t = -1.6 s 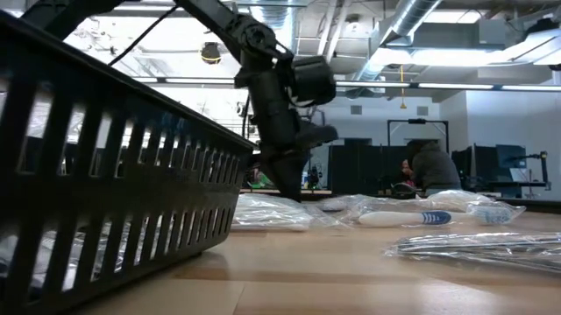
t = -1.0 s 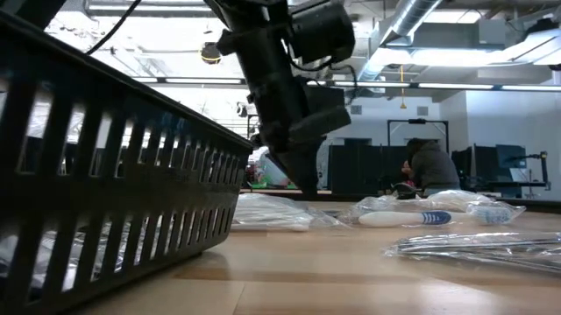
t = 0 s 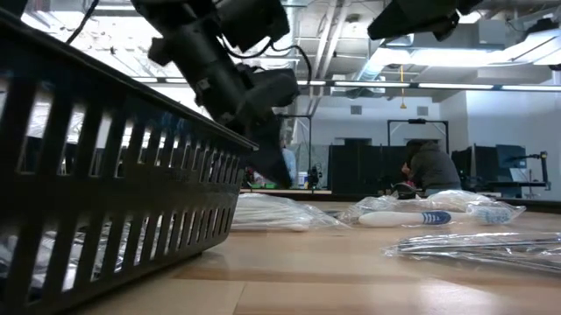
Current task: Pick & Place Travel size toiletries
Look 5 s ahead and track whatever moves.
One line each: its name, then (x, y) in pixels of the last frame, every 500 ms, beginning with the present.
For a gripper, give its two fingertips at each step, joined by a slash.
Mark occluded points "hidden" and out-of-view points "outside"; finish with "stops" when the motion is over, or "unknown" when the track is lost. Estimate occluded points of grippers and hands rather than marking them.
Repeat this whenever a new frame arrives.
dark comb in plastic wrapper: (298, 210) (300, 210) (303, 209) (305, 209) (307, 208) (310, 207) (308, 208) stops
robot's left gripper: (290, 185)/(290, 185) (296, 209)/(296, 209) (303, 198)/(303, 198) (299, 201)/(299, 201) (293, 202)/(293, 202) (278, 213)/(278, 213) (300, 191)/(300, 191) (298, 213)/(298, 213) (278, 225)/(279, 225) (280, 191)/(280, 191) (280, 204)/(280, 204)
robot's right gripper: (372, 32)/(372, 34) (368, 32)/(368, 35) (372, 45)/(372, 48) (336, 95)/(337, 106) (332, 97)/(334, 118) (322, 150)/(328, 166) (312, 141)/(319, 158) stops

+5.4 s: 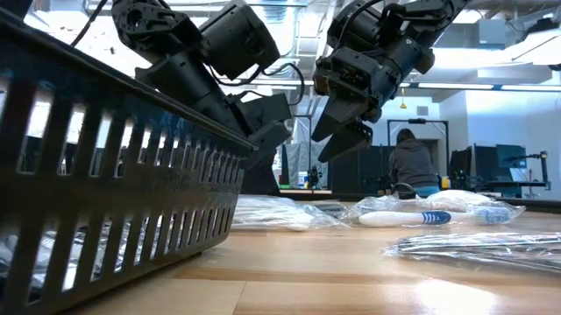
dark comb in plastic wrapper: (305, 206) (308, 203) (311, 200) (315, 198) (316, 197) (316, 195) (313, 158) (493, 44) hidden hidden hidden
robot's left gripper: (280, 212)/(280, 212) (274, 218)/(274, 218) (274, 218)/(274, 218) (274, 218)/(274, 218) (274, 218)/(274, 218) (275, 218)/(275, 218) (258, 135)/(258, 135) (217, 80)/(217, 80) (220, 79)/(220, 79) (220, 79)/(220, 79) (230, 87)/(230, 87)
robot's right gripper: (314, 138)/(320, 158) (304, 179)/(315, 193) (287, 199)/(296, 217) (306, 182)/(310, 203) (303, 197)/(307, 203) (305, 200)/(306, 201) (311, 161)/(311, 161) outside/(531, 0) outside outside outside

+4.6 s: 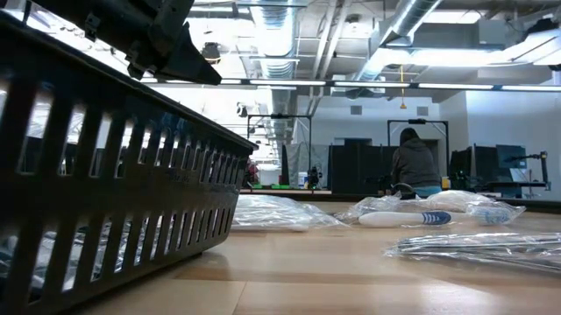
robot's left gripper: (220, 79)/(220, 79) (232, 90)/(232, 90) (222, 110)/(222, 110) (216, 151)/(202, 160) (230, 190)/(214, 199) (229, 214)/(224, 217) (266, 94)/(266, 93) outside outside outside outside
robot's right gripper: outside outside outside outside outside outside outside/(424, 12) outside outside outside outside

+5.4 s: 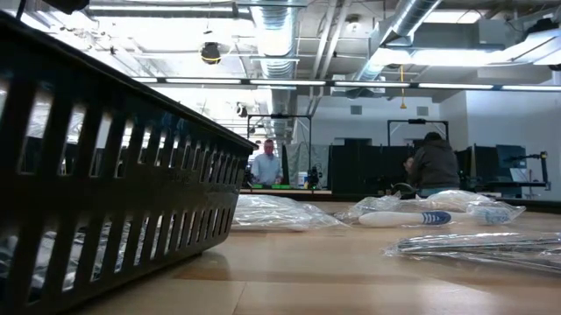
robot's right gripper: outside outside outside outside outside outside outside outside outside outside outside/(408, 0)

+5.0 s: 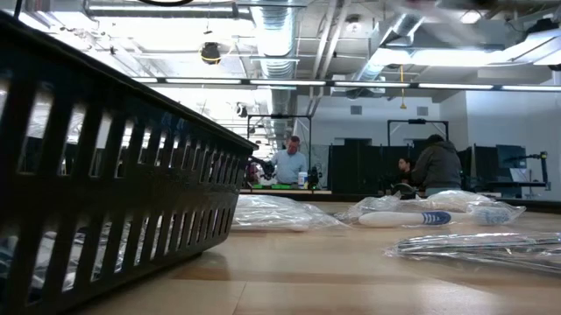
robot's right gripper: outside/(408, 0) outside outside outside outside outside outside outside outside outside outside

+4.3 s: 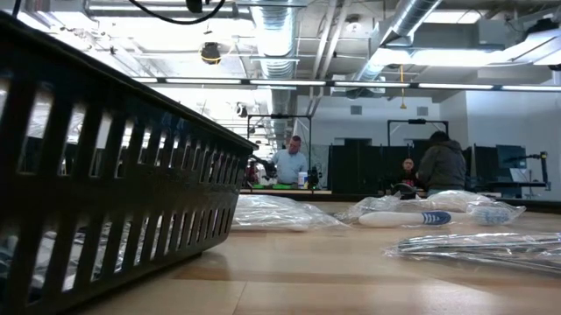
bag of white cotton swabs: (272, 214) (272, 214) (272, 214) (272, 214) (272, 214) (272, 214) (268, 214) (265, 214) (253, 214) (251, 208) (258, 136)
robot's left gripper: outside outside (236, 2)/outside outside stops
robot's right gripper: outside outside outside (405, 29)/(412, 36) (350, 116)/(359, 129) (338, 150)/(352, 175) (315, 155)/(330, 183) (288, 183)/(305, 210) (276, 186)/(287, 206) (270, 183)/(270, 184) (235, 116)/(235, 117)

